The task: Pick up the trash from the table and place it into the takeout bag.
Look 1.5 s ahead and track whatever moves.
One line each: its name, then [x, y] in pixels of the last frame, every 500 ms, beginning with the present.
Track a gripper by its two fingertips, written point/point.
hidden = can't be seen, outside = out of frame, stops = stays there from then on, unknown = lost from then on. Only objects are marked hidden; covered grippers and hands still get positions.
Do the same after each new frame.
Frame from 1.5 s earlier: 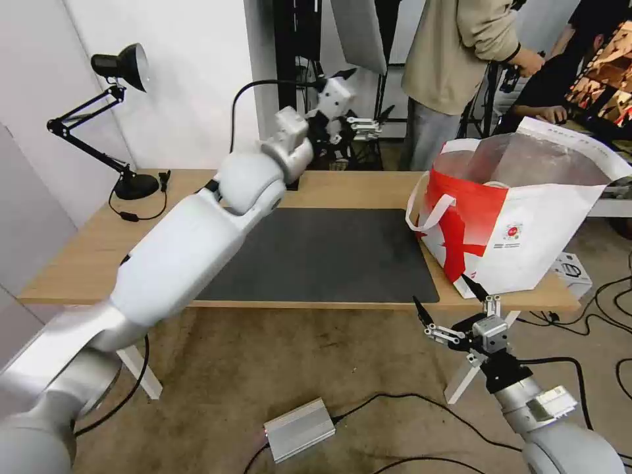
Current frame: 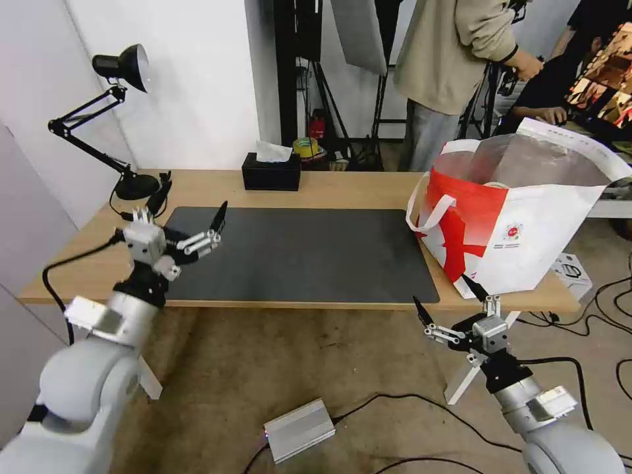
robot's left gripper: [169, 181]/[227, 201] [163, 219]/[222, 234] [140, 251]/[201, 262] [139, 265]/[201, 277]

